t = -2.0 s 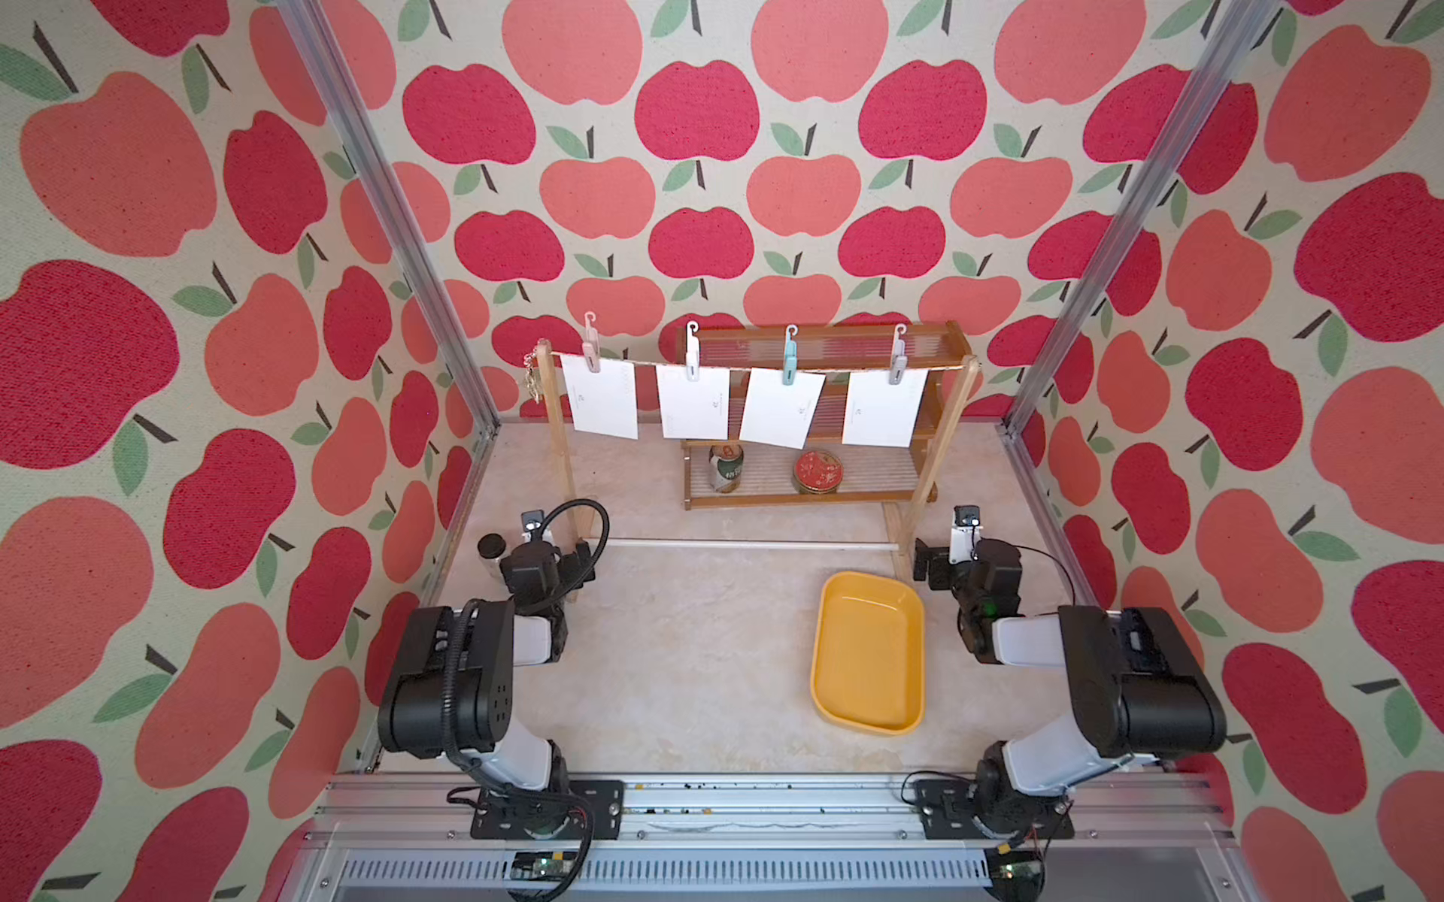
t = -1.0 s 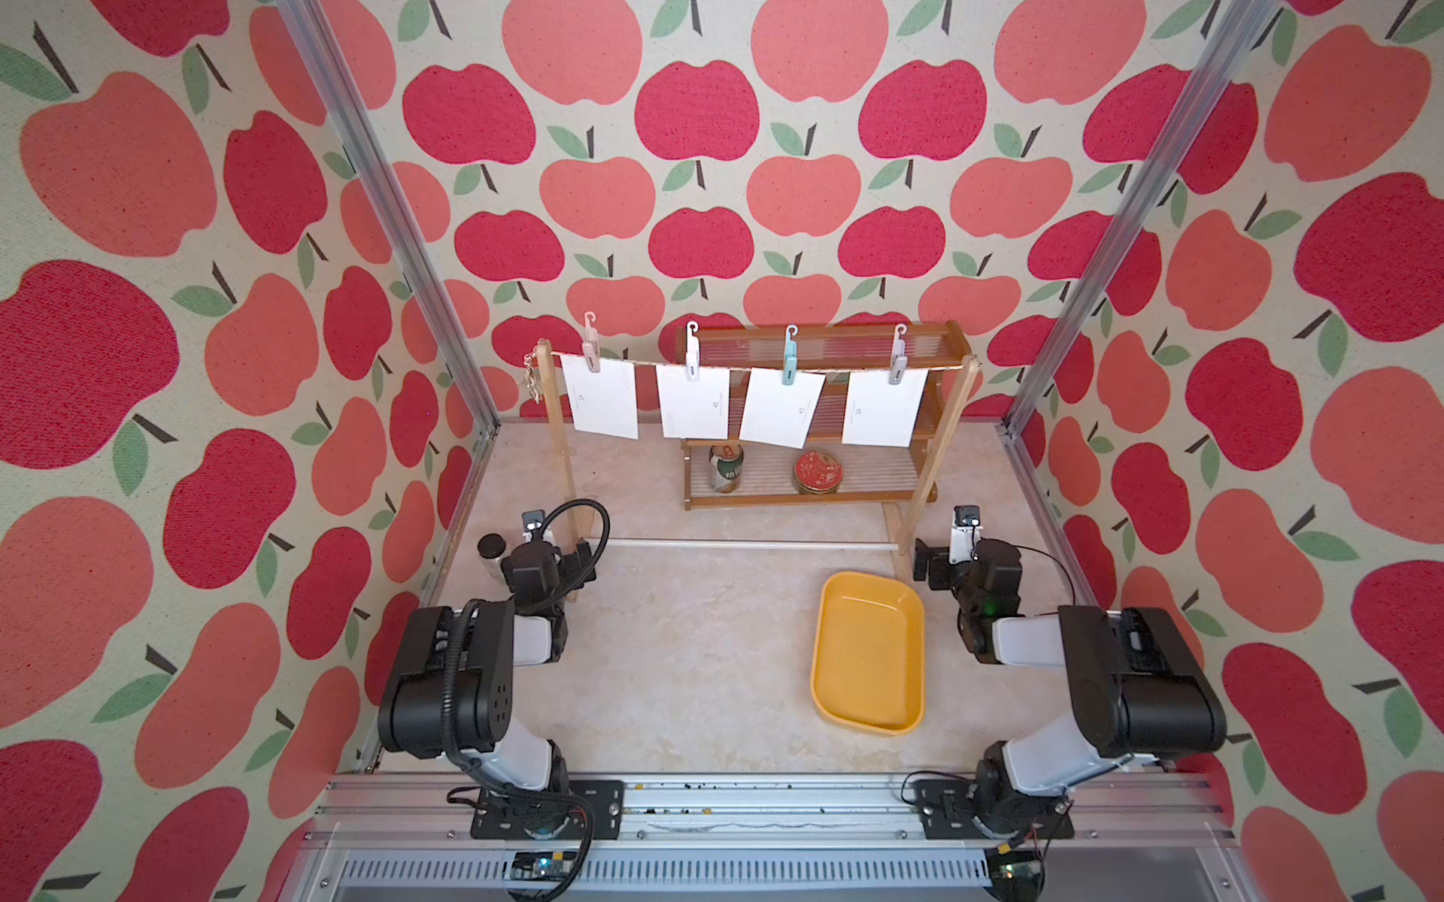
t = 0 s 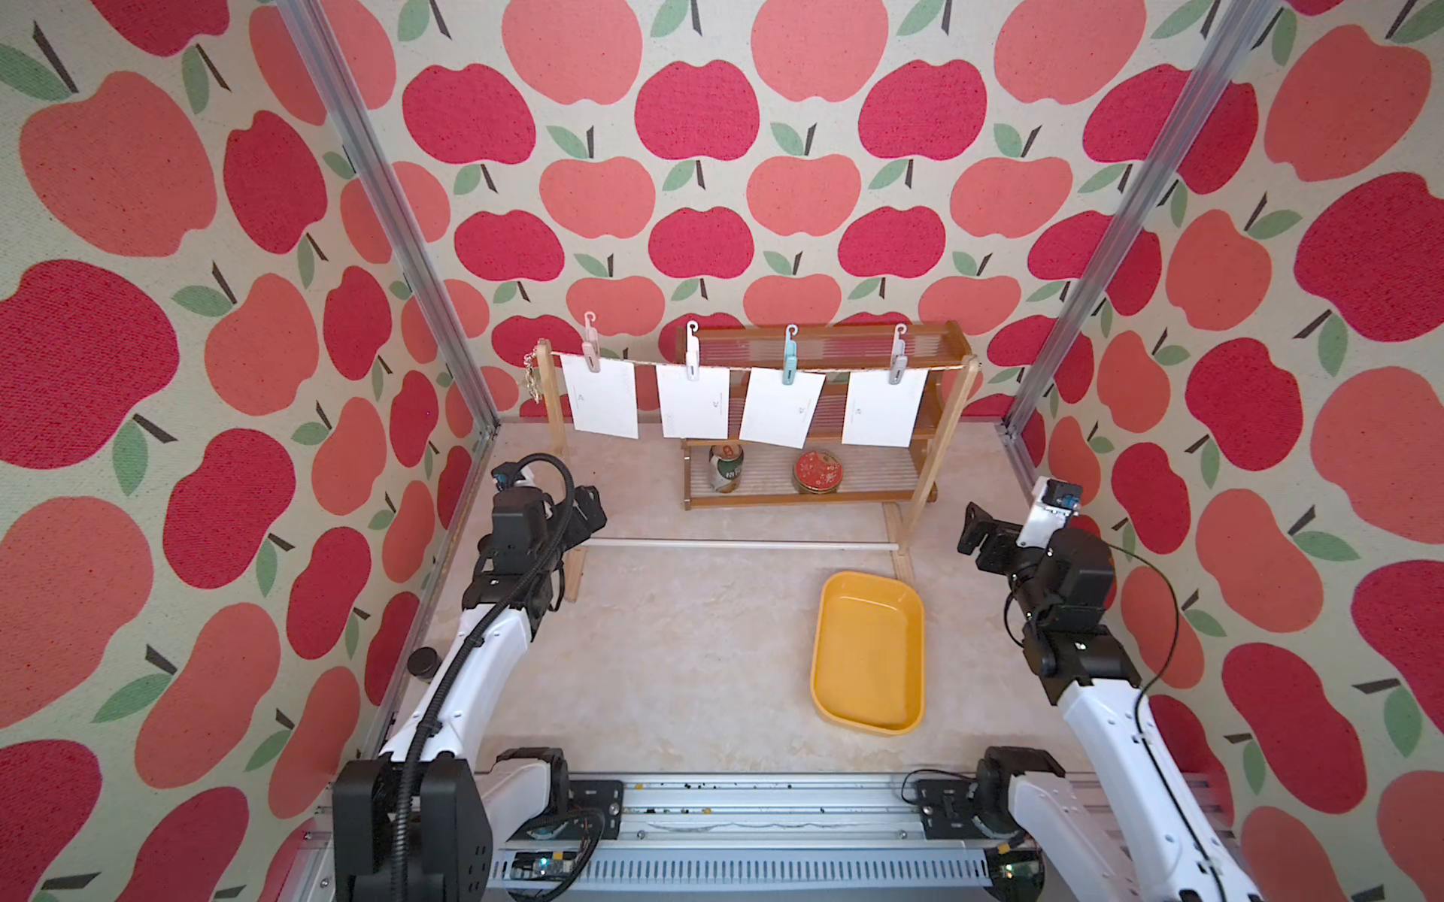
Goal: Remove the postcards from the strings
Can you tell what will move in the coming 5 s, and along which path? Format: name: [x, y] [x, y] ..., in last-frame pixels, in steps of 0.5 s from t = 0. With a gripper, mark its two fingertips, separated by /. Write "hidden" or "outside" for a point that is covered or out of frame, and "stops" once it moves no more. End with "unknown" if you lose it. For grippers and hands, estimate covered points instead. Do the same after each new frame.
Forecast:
white postcard: [781, 408] [781, 408] [781, 408] [781, 408] [781, 407] [783, 401] [783, 398] [783, 391] [787, 380] stops
robot's left gripper: [547, 519]/[595, 493] [670, 502]/[722, 500] [774, 475]/[826, 488] [815, 442]/[863, 457] [850, 433]/[878, 445] [864, 438]/[865, 439] [855, 439]/[857, 439] [849, 435]/[850, 435] stops
robot's right gripper: [971, 506]/[1034, 521] [972, 492]/[1027, 504] [957, 459]/[1015, 454] [914, 439]/[968, 419] [909, 444]/[961, 423] [908, 433]/[957, 412] [906, 408]/[951, 387] [907, 355]/[942, 343] [906, 336]/[933, 331] [895, 328]/[916, 318] [887, 327]/[901, 317]

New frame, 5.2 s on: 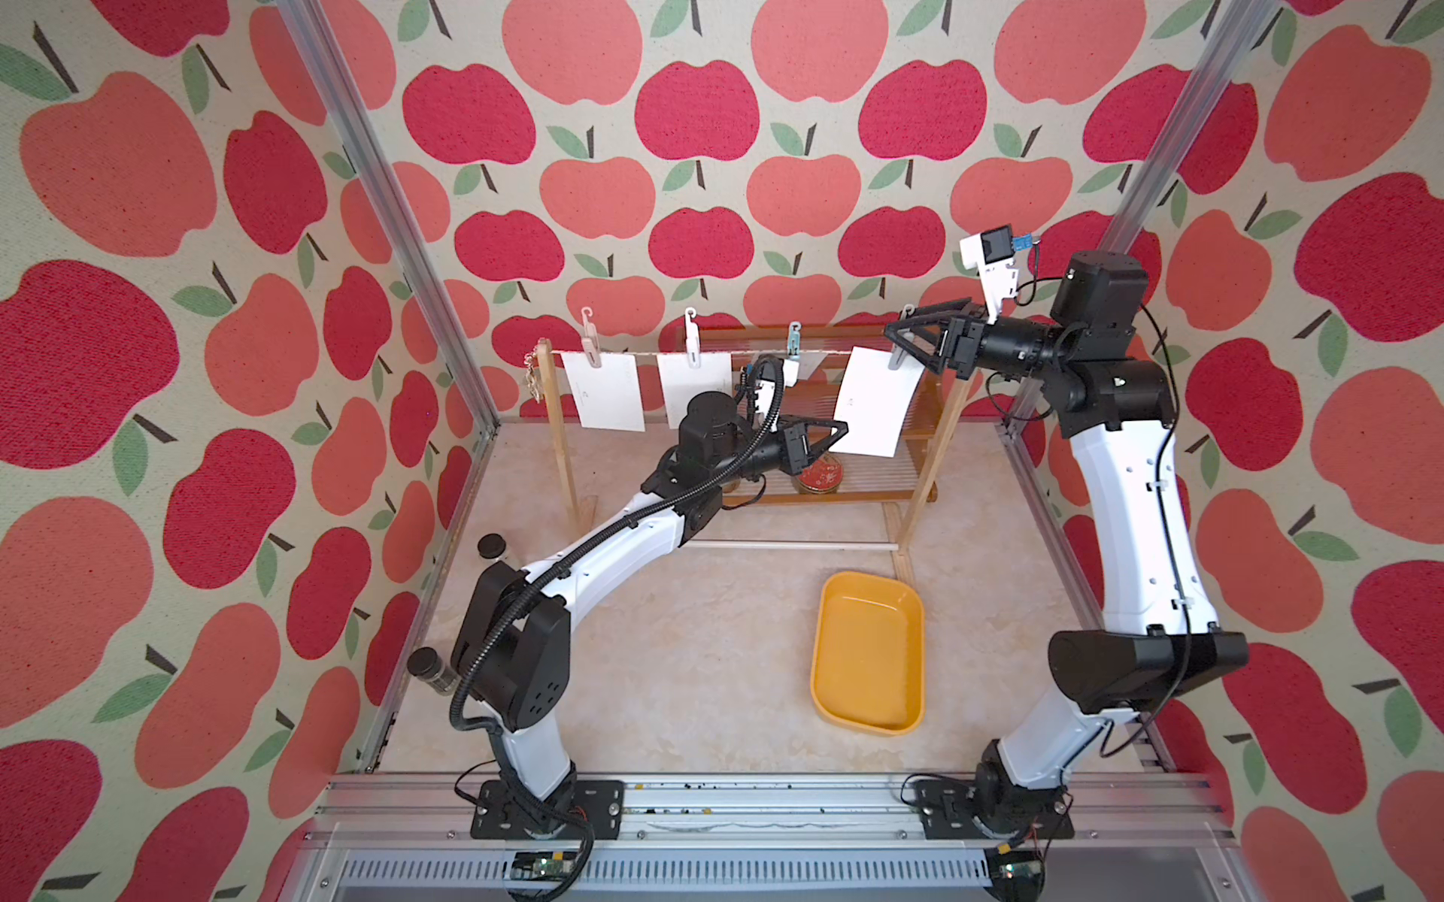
white postcard: [878, 401] [875, 401] [875, 399] [878, 397] [878, 397] [880, 399] [880, 399] [878, 426] [857, 486] [808, 543] [742, 575]
white postcard: [787, 370] [788, 365] [790, 359] [792, 343] [795, 332] [797, 327] [796, 328] [791, 359] [785, 397] stops
grey clothespin: [900, 338] [900, 338] [900, 336] [904, 334] [902, 334] [903, 335] [908, 328] [918, 320] [924, 321] [917, 348] [908, 398]
robot's left gripper: [844, 427]/[845, 427] [844, 424]/[845, 424] [845, 421]/[845, 421] [845, 417]/[846, 417] [845, 417]/[846, 417] [845, 416]/[846, 416] [845, 420]/[845, 420] [847, 440]/[848, 440] [834, 472]/[835, 472] [798, 515]/[799, 515] [726, 544]/[727, 544]
robot's right gripper: [886, 329]/[899, 318] [885, 330]/[896, 321] [884, 332]/[895, 321] [885, 328]/[893, 321] [884, 326]/[890, 320] [883, 325]/[888, 320] [892, 310]/[899, 307] [902, 299]/[910, 296] [910, 302]/[917, 299] [901, 326]/[908, 321] [891, 380]/[898, 375]

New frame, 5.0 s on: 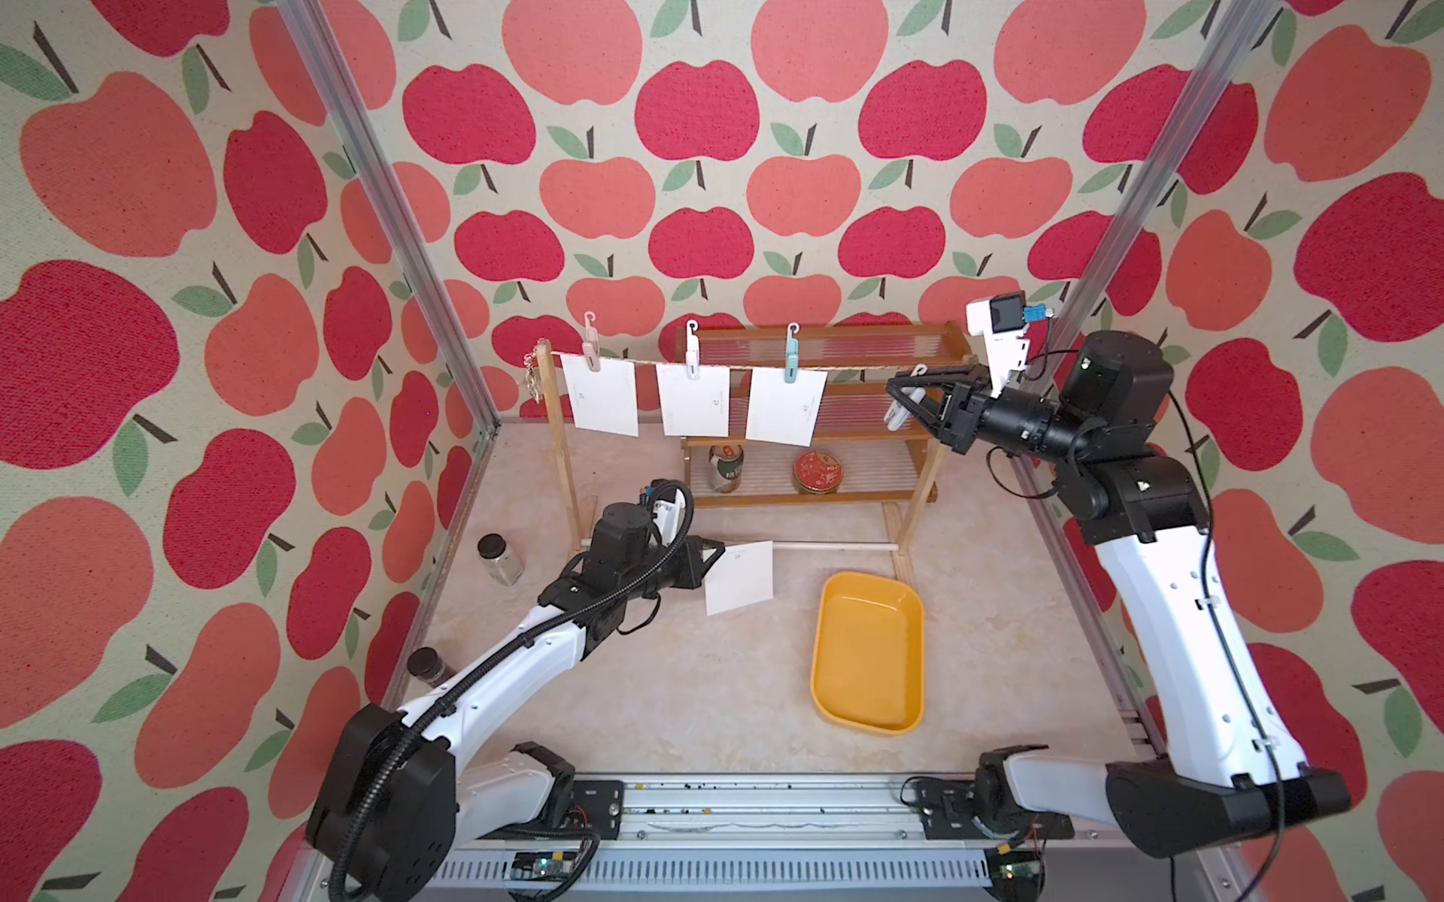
white postcard: [738, 577] [699, 614] [686, 634] stops
grey clothespin: [907, 401] [900, 437] [894, 458] [887, 552] [881, 647] [878, 704] stops
robot's left gripper: [721, 548]/[722, 548] [673, 593]/[675, 592] [625, 618]/[659, 599] [618, 591]/[657, 574] [672, 573]/[714, 569] [704, 570]/[747, 575] [737, 525]/[778, 533] [753, 481]/[790, 485] [765, 459]/[796, 463] [773, 430]/[797, 437] [786, 435]/[791, 437]
robot's right gripper: [890, 384]/[896, 379] [882, 423]/[889, 418] [878, 442]/[884, 438] [871, 487]/[878, 483] [863, 556]/[874, 550] [844, 626]/[878, 615] [832, 584]/[872, 562] [821, 547]/[857, 514] [811, 525]/[842, 485] stops

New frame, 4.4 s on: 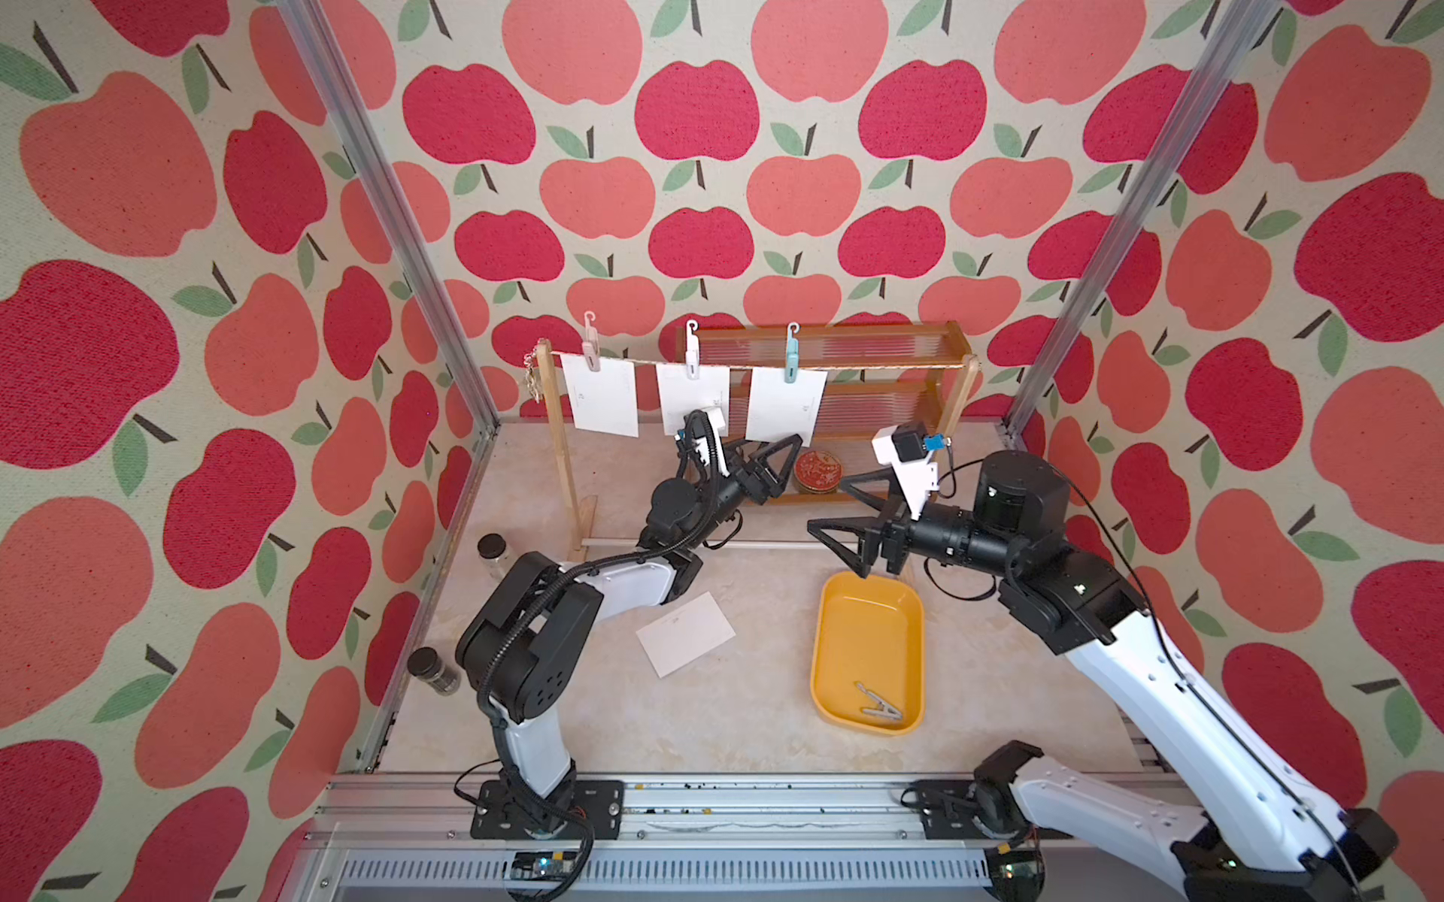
robot's right gripper: [810, 524]/[839, 484] [810, 520]/[840, 480] [811, 490]/[844, 452] [809, 419]/[843, 387] [815, 332]/[841, 319] [791, 332]/[805, 327] [777, 330]/[787, 323] [775, 329]/[781, 322] stops

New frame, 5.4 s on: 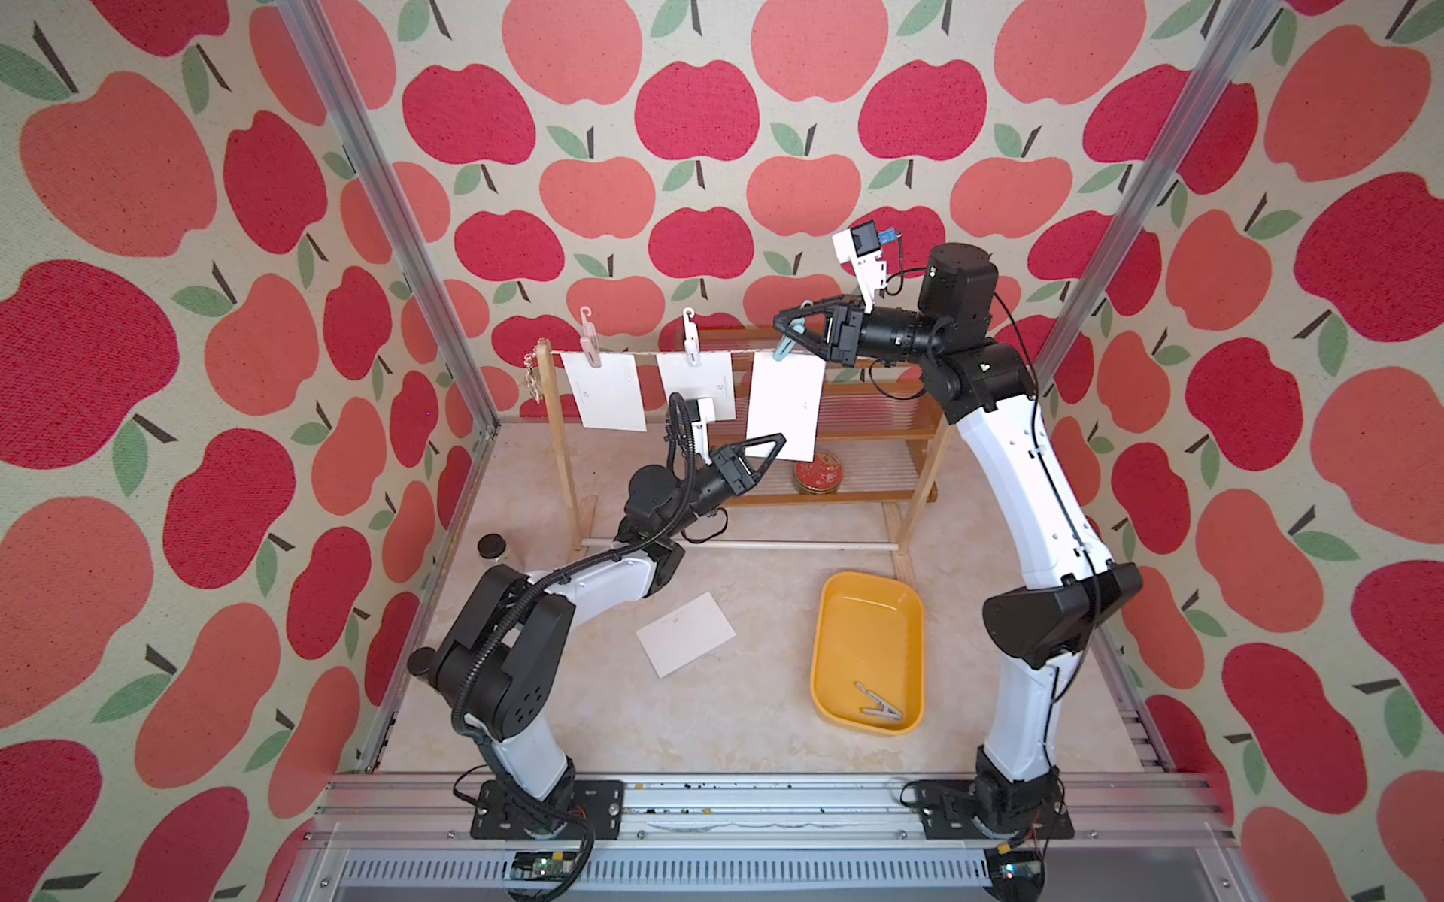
white postcard: [783, 406] [785, 434] [779, 486] [751, 547] [733, 599] [729, 632] stops
teal clothespin: [790, 334] [812, 324] [831, 335] [840, 383] [839, 442] [842, 491] [853, 522] [857, 577] [855, 636] [835, 661] [833, 662]
robot's left gripper: [782, 439]/[782, 439] [779, 463]/[780, 463] [768, 506]/[769, 506] [730, 560]/[731, 560] [717, 610]/[718, 609] [687, 645]/[705, 637] [655, 629]/[688, 616] [672, 579]/[704, 575] [686, 555]/[720, 554] [660, 547]/[702, 530] [665, 534]/[702, 519]
robot's right gripper: [775, 321]/[780, 317] [798, 306]/[804, 301] [815, 312]/[821, 306] [828, 363]/[833, 356] [823, 431]/[828, 423] [825, 477]/[831, 470] [837, 506]/[844, 500] [840, 562]/[850, 559] [839, 622]/[852, 622] [825, 638]/[851, 636] [818, 590]/[861, 580]

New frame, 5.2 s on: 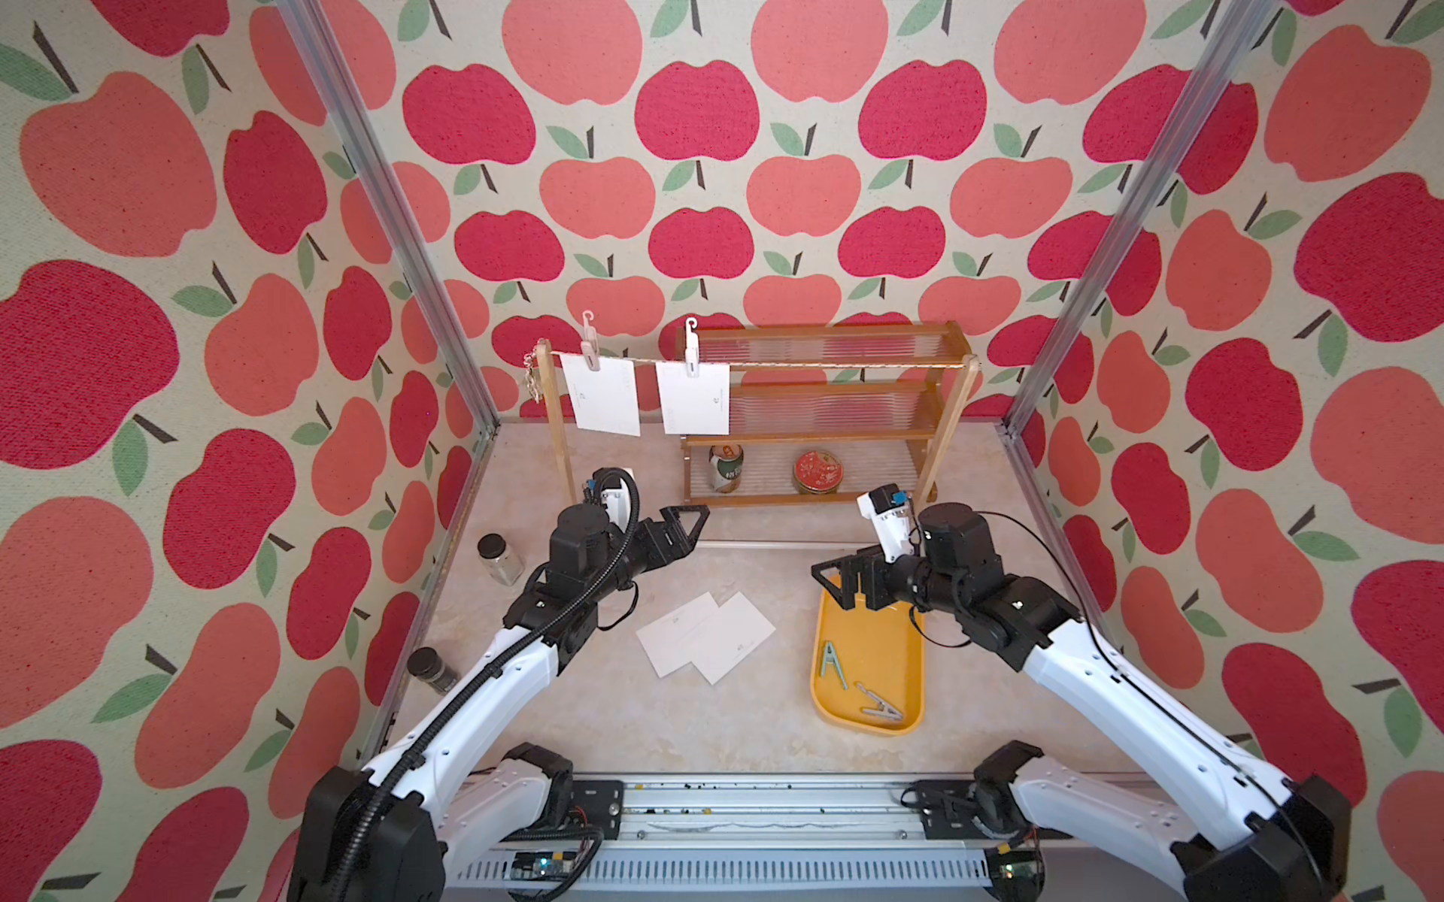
robot's left gripper: [668, 525]/[705, 511] [683, 495]/[721, 486] [684, 462]/[719, 454] [687, 420]/[714, 419] [691, 423]/[705, 421] [687, 426]/[694, 425] [688, 431]/[690, 431] [689, 419]/[690, 419] stops
robot's right gripper: [813, 570]/[857, 556] [786, 532]/[824, 507] [772, 510]/[804, 480] [771, 512]/[803, 481] [769, 512]/[799, 481] [765, 514]/[797, 483] [760, 498]/[788, 467] [743, 439]/[771, 403] [716, 348]/[744, 319] [702, 333]/[722, 315] [683, 325]/[701, 310]

